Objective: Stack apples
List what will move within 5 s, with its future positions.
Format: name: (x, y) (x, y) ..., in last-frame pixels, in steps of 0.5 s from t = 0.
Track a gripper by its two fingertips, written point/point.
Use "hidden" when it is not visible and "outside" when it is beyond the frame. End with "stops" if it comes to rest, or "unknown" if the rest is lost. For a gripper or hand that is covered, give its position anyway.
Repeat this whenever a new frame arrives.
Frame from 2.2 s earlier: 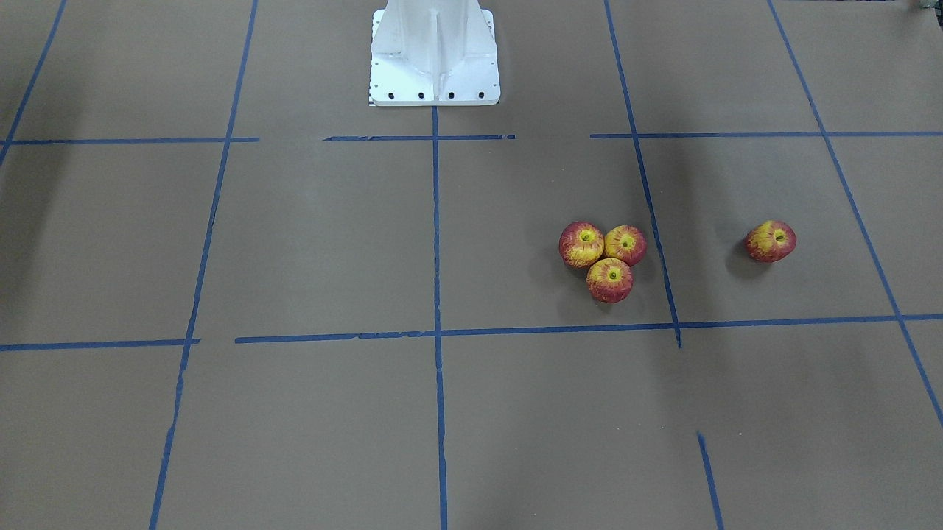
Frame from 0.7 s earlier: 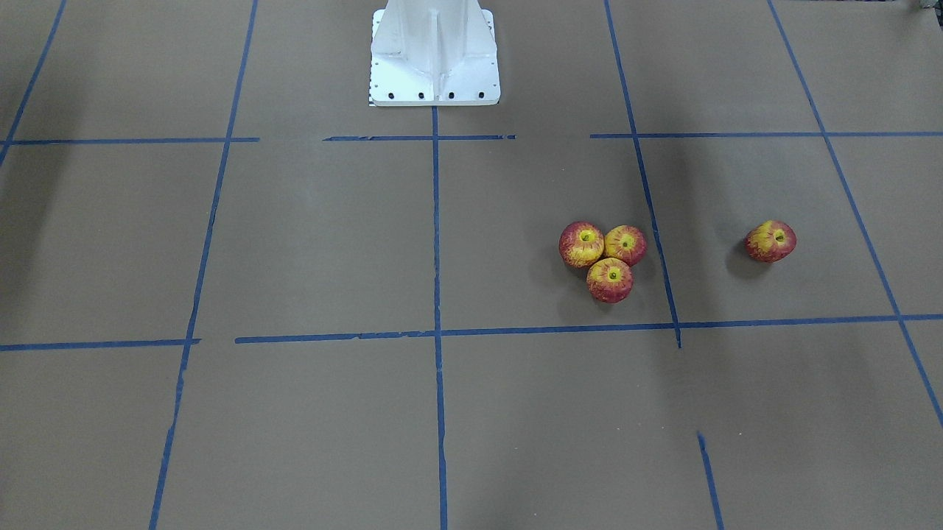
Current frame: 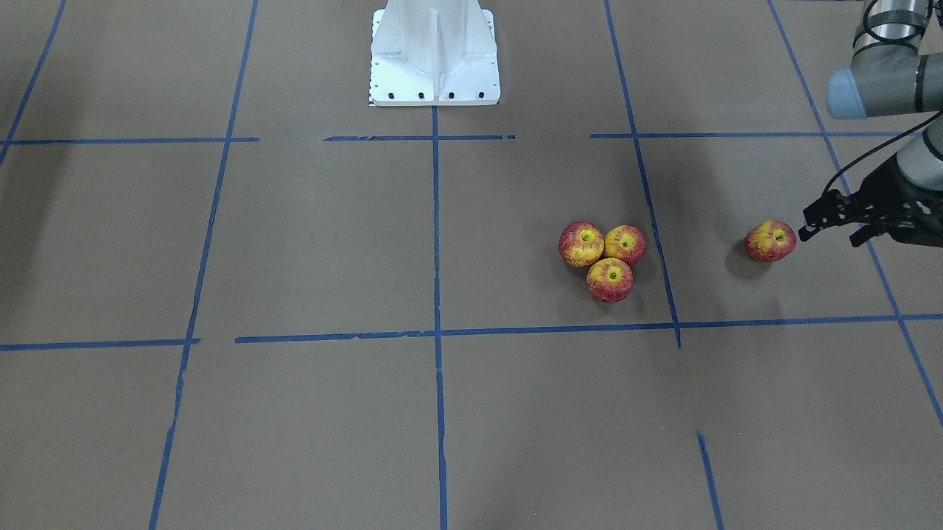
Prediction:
red-yellow apple: (771, 241) (771, 241) (771, 241) (762, 242) (720, 242) (675, 242) (628, 237) (621, 238) stops
robot's left gripper: (853, 243)/(804, 237) (815, 245)/(768, 242) (799, 245)/(754, 241) (786, 246)/(746, 242) (759, 243)/(723, 238) (679, 247)/(643, 244) (641, 241)/(603, 240) (635, 243)/(597, 244) (631, 243)/(592, 244) (635, 241)/(588, 242) (644, 233)/(593, 234)

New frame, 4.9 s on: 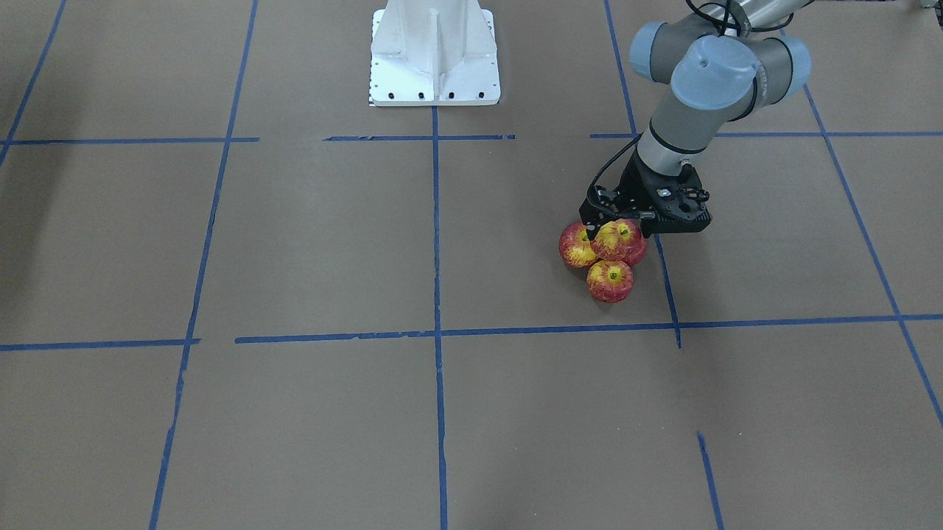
robot's left gripper: (640, 237)/(590, 239) (681, 220)/(624, 219) (816, 216)/(754, 210) outside outside outside stops

